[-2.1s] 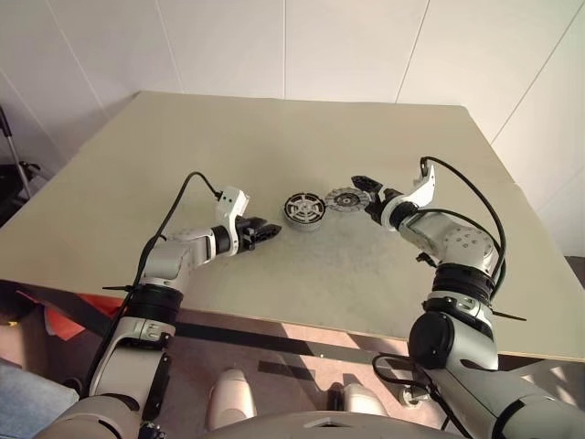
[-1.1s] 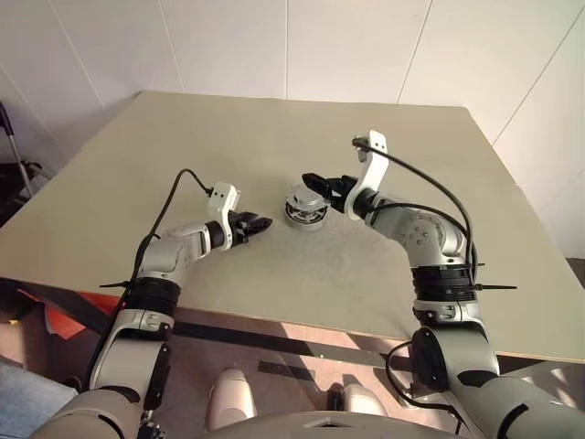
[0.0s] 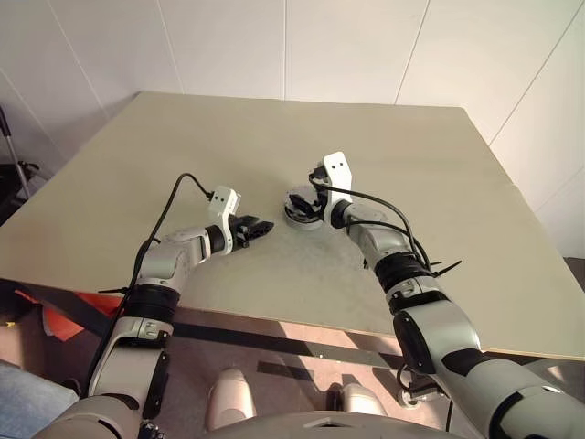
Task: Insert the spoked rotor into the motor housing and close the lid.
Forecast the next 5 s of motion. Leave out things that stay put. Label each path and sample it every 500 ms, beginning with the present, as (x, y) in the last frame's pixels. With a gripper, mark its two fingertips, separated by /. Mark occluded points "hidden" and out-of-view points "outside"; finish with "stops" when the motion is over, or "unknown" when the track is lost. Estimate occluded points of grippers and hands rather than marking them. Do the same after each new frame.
right gripper: (290, 196)/(299, 210) (297, 198)/(304, 211) (287, 198)/(296, 212) (288, 204)/(296, 214) (291, 204)/(299, 214) (296, 206)/(303, 216) stops

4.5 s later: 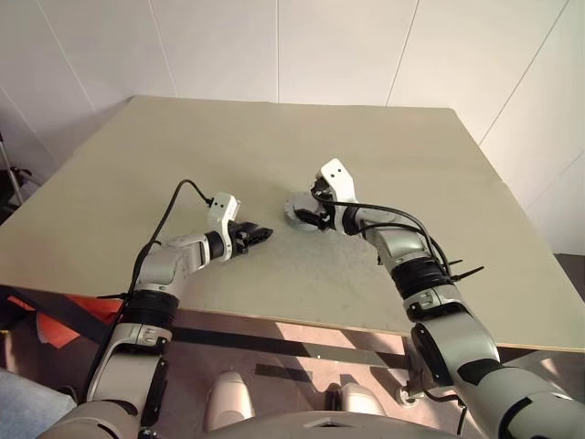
grey round lid: (304, 208) (305, 207) (305, 207) (306, 207) (307, 207) (309, 207) (314, 208) (316, 208) (314, 208) (305, 205) (299, 197)
grey motor housing: (304, 213) (306, 212) (306, 212) (306, 212) (307, 212) (309, 213) (314, 213) (316, 213) (314, 212) (305, 209) (299, 202)
left gripper: (273, 230)/(271, 234) (274, 231)/(271, 235) (276, 230)/(273, 233) (287, 206)/(285, 210) (293, 202)/(291, 207) (295, 201)/(295, 206) (300, 203)/(301, 208) (301, 204)/(303, 209) (299, 205)/(301, 209) (291, 205)/(292, 209) (282, 202)/(283, 207)
right gripper: (294, 211)/(302, 219) (295, 209)/(303, 219) (295, 211)/(303, 219) (295, 211)/(303, 219) (296, 211)/(303, 219) (300, 213)/(306, 222) (320, 202)/(327, 212) (329, 202)/(337, 214) (314, 207)/(327, 228) (303, 199)/(318, 223) (303, 198)/(312, 212)

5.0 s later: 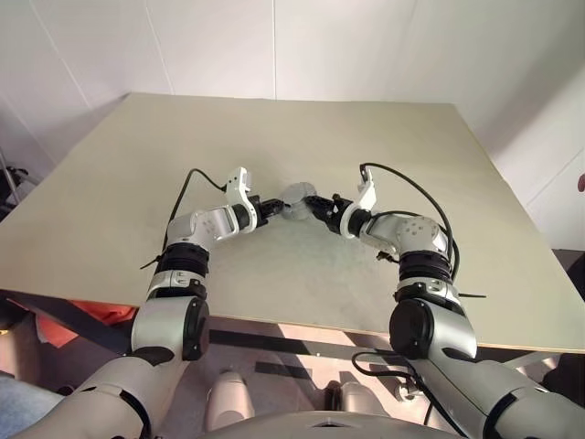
grey round lid: (299, 197) (298, 193) (295, 182) (287, 162) (279, 143) (276, 141) (273, 144) (256, 153) (239, 163) (207, 178) (185, 191)
grey motor housing: (299, 202) (298, 198) (295, 187) (287, 167) (279, 147) (276, 146) (273, 149) (256, 158) (239, 167) (207, 182) (185, 195)
left gripper: (282, 202)/(283, 207) (284, 200)/(285, 205) (280, 192)/(280, 200) (265, 176)/(267, 191) (251, 159)/(253, 182) (259, 144)/(262, 171) (268, 128)/(270, 159) (253, 142)/(255, 169) (239, 155)/(241, 178) (195, 167)/(201, 187) (161, 175)/(168, 194)
right gripper: (303, 198)/(312, 212) (302, 198)/(310, 210) (300, 189)/(307, 201) (294, 169)/(300, 182) (289, 150)/(293, 164) (286, 148)/(290, 163) (283, 152)/(288, 166) (295, 140)/(303, 161) (307, 129)/(318, 155) (303, 138)/(315, 163) (302, 144)/(314, 168)

